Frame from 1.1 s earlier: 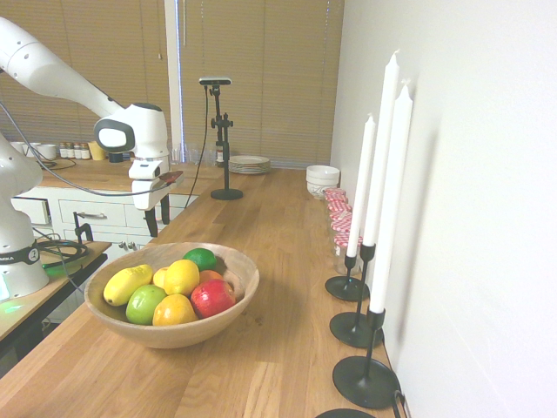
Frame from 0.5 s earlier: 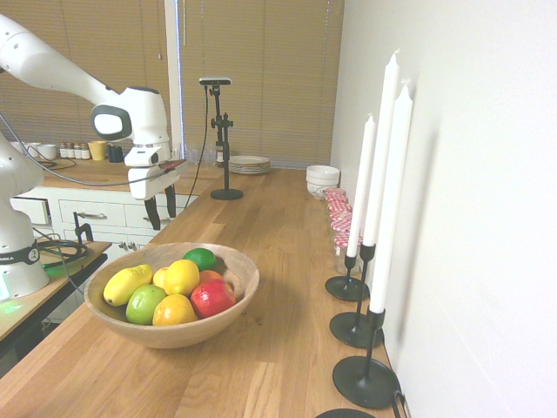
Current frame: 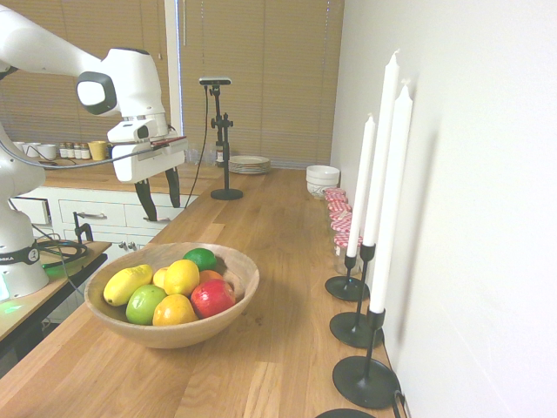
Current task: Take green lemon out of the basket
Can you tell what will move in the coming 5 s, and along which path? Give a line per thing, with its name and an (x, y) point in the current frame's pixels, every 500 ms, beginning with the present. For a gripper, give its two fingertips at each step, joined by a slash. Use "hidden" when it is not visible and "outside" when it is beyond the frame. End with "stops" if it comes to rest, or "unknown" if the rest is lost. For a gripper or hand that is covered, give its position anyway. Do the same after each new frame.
robot gripper: (153, 219)/(177, 207) (163, 240)/(186, 224) (173, 261)/(195, 243) (177, 271)/(197, 252) (178, 272)/(194, 257) (180, 271)/(189, 263) (182, 265)/(185, 262) (180, 254)/(184, 251) (175, 254)/(185, 245) (177, 257)/(193, 241) (182, 272)/(202, 253)

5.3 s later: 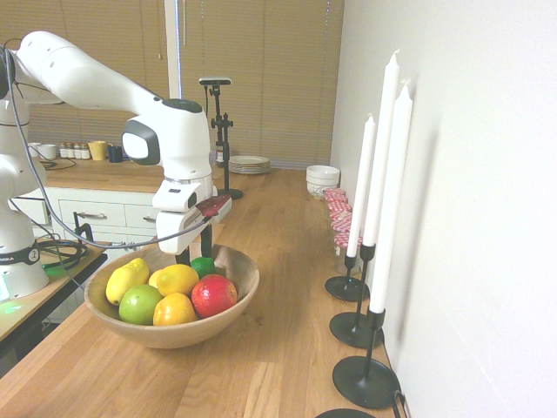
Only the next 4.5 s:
green lemon: (201, 270) (200, 270) (198, 272) (198, 269) (215, 212) (225, 213) (233, 222) (242, 231) (242, 234) (253, 241)
robot gripper: (185, 280)/(207, 260) (185, 288)/(208, 267) (186, 288)/(205, 271) (187, 279)/(204, 263) (212, 221)/(221, 206) (223, 223)/(229, 209) (232, 231)/(236, 219) (241, 240)/(243, 229) (241, 243)/(244, 232) (241, 245)/(245, 231)

